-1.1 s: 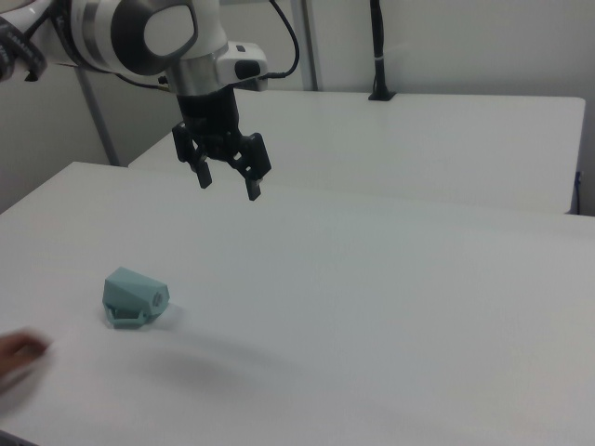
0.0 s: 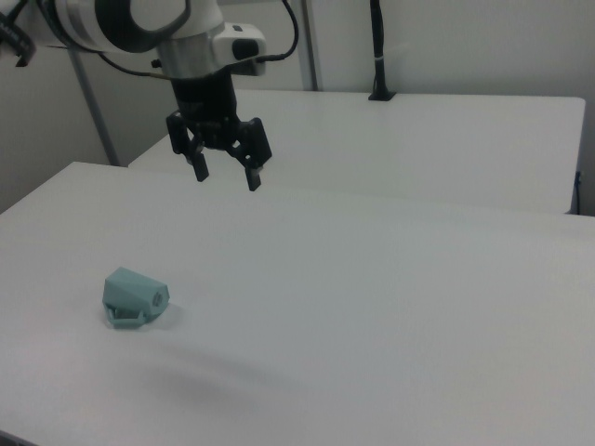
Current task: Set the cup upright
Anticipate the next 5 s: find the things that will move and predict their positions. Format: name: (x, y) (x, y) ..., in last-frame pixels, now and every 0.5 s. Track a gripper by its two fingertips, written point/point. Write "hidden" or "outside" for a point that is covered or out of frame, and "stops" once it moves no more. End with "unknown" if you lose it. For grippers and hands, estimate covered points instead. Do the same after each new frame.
teal mug: (134, 296) (134, 296) (134, 296) (134, 296) (134, 296) (134, 296) (134, 296) (134, 296) (133, 279) (131, 260) (145, 247)
gripper: (255, 185)/(207, 177) (188, 168)/(146, 166) (127, 186)/(98, 194) (112, 218)/(92, 231) (112, 238)/(95, 253) (116, 254)/(101, 270) (131, 278)/(122, 293) (134, 280)/(131, 286) (136, 282)/(135, 285) (136, 261)/(136, 262) (155, 228)/(154, 229)

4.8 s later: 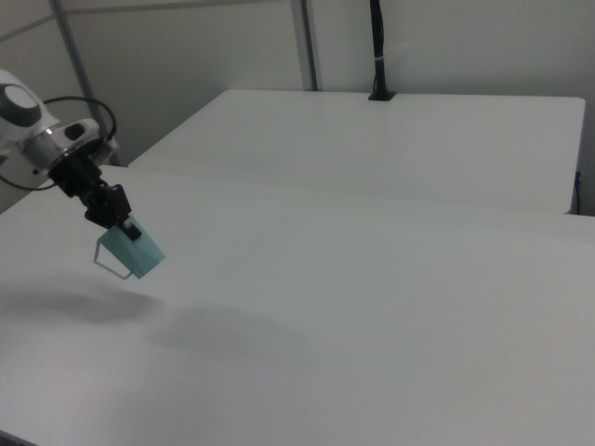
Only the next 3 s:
teal mug: (130, 247) (176, 247) (215, 249) (223, 263) (230, 278) (235, 287) (235, 287)
gripper: (136, 236)/(135, 237) (199, 224)/(197, 224) (236, 250)/(235, 249) (244, 273)/(243, 272) (250, 283)/(248, 282) (260, 286)/(239, 271) (262, 240)/(231, 221)

